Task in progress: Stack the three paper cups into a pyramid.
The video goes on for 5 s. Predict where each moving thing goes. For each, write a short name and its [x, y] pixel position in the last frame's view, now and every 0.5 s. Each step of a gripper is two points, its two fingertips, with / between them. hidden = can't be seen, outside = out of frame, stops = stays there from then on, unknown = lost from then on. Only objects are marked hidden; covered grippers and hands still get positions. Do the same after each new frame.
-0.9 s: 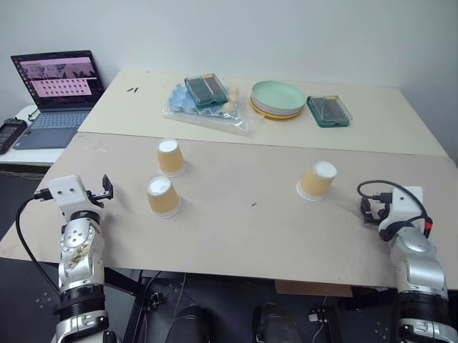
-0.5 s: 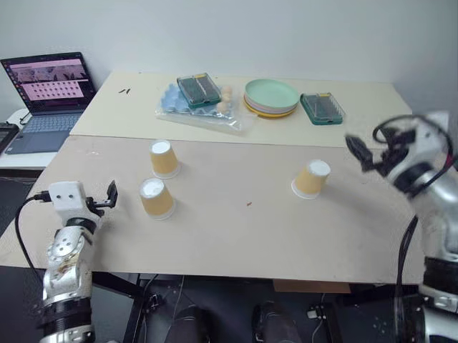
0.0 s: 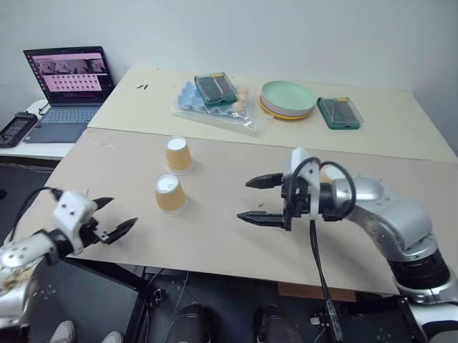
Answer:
tan paper cup: [170, 194] [174, 192] [177, 191] [242, 201] [244, 204] [245, 205] stops
tan paper cup: [179, 156] [177, 156] [176, 156] [172, 157] [172, 157] [172, 157] [177, 156] [179, 152] [182, 152] [191, 172] [210, 197]
left gripper: [138, 218]/[114, 198] [163, 205]/[144, 185] [188, 191]/[174, 173] [258, 202]/[254, 179] [259, 202]/[251, 173] [213, 169]/[191, 147] [180, 167]/[151, 158] [188, 154]/[161, 149] [195, 146]/[171, 142] [206, 168]/[185, 155] [226, 201]/[211, 177]
right gripper: [237, 216]/[245, 185] [241, 213]/[251, 185] [245, 211]/[258, 184] [248, 202]/[263, 175] [250, 198]/[266, 174] [260, 191]/[277, 169] [266, 192]/[284, 171] [270, 193]/[289, 171] [271, 193]/[291, 171] [273, 192]/[292, 170] [275, 191]/[295, 171]

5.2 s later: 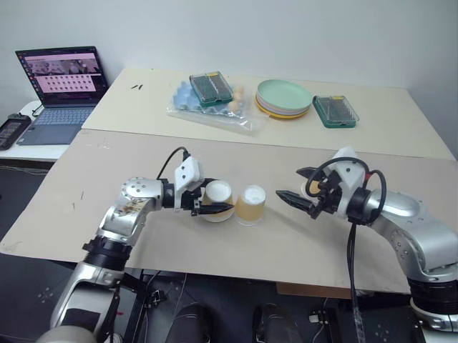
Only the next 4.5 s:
tan paper cup: [320, 182] [321, 182] [319, 180] [316, 179] [313, 174] [302, 134] [266, 159] [238, 179] stops
left gripper: [235, 206]/[221, 181] [239, 212]/[233, 182] [230, 203]/[222, 174] [221, 195]/[210, 164] [213, 188]/[199, 157] [212, 189]/[198, 157] [213, 190]/[199, 158] [213, 191]/[200, 159] [212, 189]/[198, 158] [208, 186]/[192, 157]
right gripper: [276, 191]/[296, 171] [280, 191]/[301, 171] [288, 183]/[310, 167] [296, 173]/[317, 163] [301, 162]/[322, 157] [290, 124]/[313, 116] [256, 156]/[272, 137] [230, 179]/[240, 150] [236, 164]/[241, 134] [259, 119]/[260, 88]

